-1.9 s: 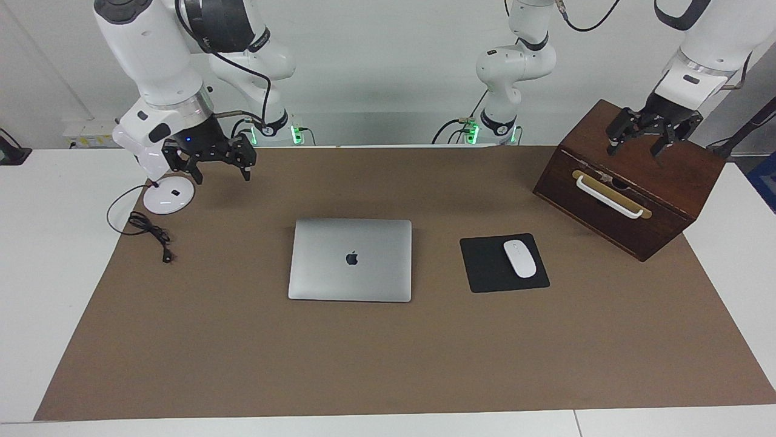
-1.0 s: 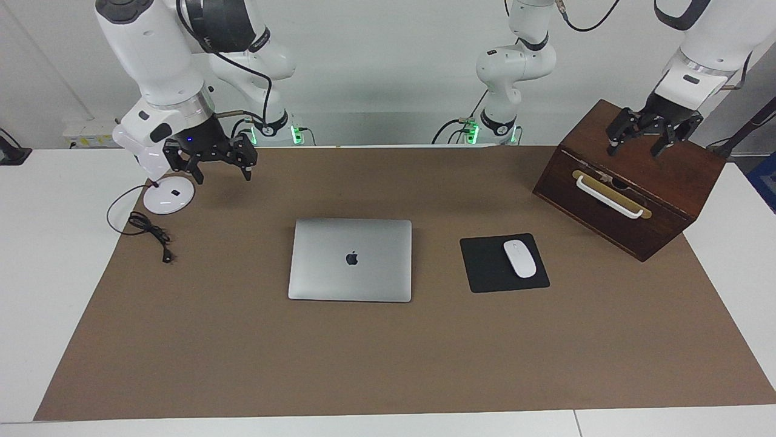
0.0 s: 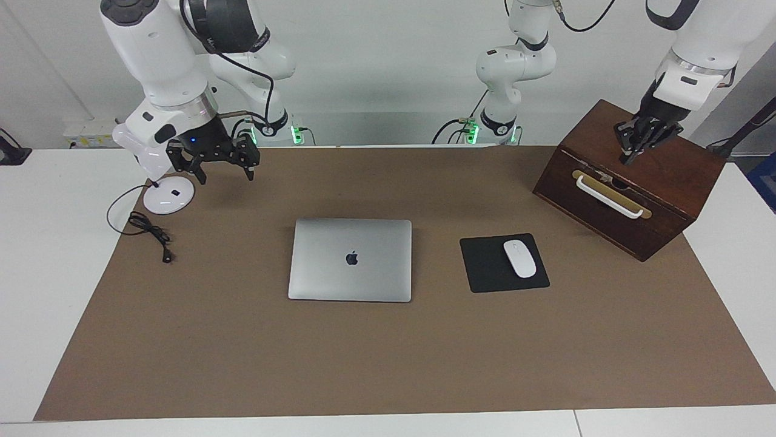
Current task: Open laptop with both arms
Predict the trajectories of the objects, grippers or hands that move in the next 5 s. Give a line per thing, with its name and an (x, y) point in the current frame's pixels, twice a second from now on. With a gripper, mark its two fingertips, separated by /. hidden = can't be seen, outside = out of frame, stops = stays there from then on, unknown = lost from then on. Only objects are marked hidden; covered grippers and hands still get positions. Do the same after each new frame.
robot's left gripper: (623, 160)/(626, 160) (614, 165)/(614, 165) (553, 186)/(553, 186) (500, 188)/(500, 188) (466, 198)/(467, 198) (443, 220)/(443, 220) (426, 228)/(426, 228) (422, 233)/(422, 234) (415, 241)/(415, 241) stops
robot's right gripper: (205, 181)/(249, 178) (213, 181)/(256, 176) (216, 181)/(259, 176) (224, 181)/(266, 176) (237, 183)/(278, 176) (246, 182)/(286, 175) (252, 182)/(291, 175) stops

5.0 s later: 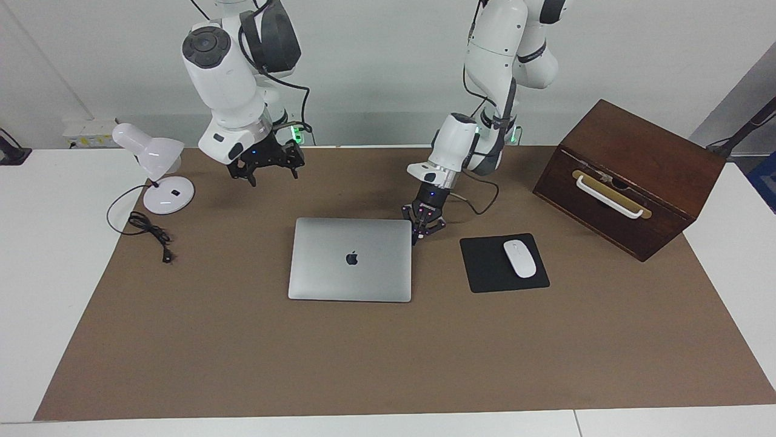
robot's right gripper: (256, 184)/(294, 176) (260, 183)/(298, 176) (260, 183)/(298, 176) (260, 183)/(298, 176) (260, 183)/(298, 176) (263, 183)/(301, 175) (283, 179)/(319, 169) (317, 188)/(349, 176) (328, 204)/(356, 192) (330, 215)/(355, 202) (331, 225)/(354, 212)

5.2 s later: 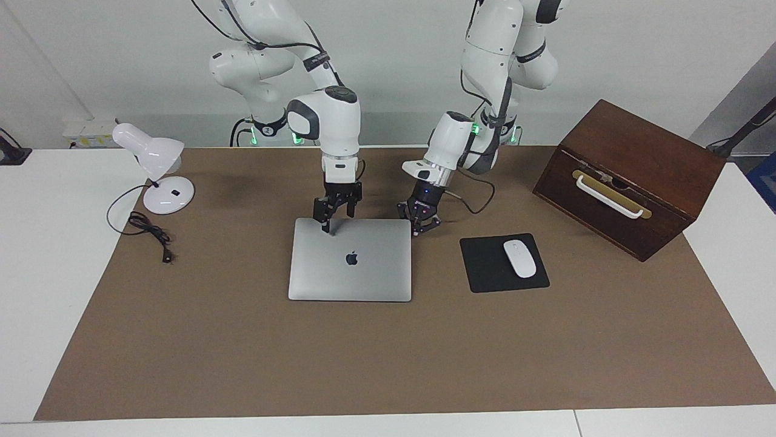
robot's right gripper: (327, 231)/(350, 217) (328, 233)/(351, 220) (331, 235)/(354, 222) (331, 240)/(355, 226) (325, 249)/(351, 235) (306, 260)/(335, 245) (292, 276)/(323, 259) (283, 290)/(317, 271) (282, 293)/(316, 274) (282, 274)/(318, 254) (277, 236)/(314, 216)

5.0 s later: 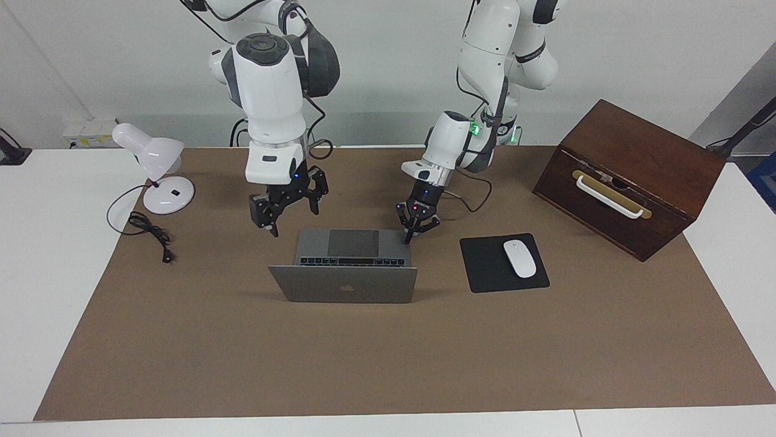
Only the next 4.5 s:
robot's left gripper: (406, 243)/(406, 243) (398, 241)/(398, 241) (405, 237)/(405, 237) (413, 219)/(435, 226) (435, 204)/(467, 215) (504, 166)/(540, 177) (561, 147)/(597, 154) (592, 144)/(630, 145) (601, 142)/(640, 144) (600, 149)/(640, 150)
robot's right gripper: (277, 235)/(314, 216) (258, 199)/(299, 186) (238, 164)/(281, 157) (230, 146)/(272, 142) (226, 172)/(268, 168) (210, 173)/(251, 171) (192, 176)/(234, 176) (183, 178)/(225, 179) stops

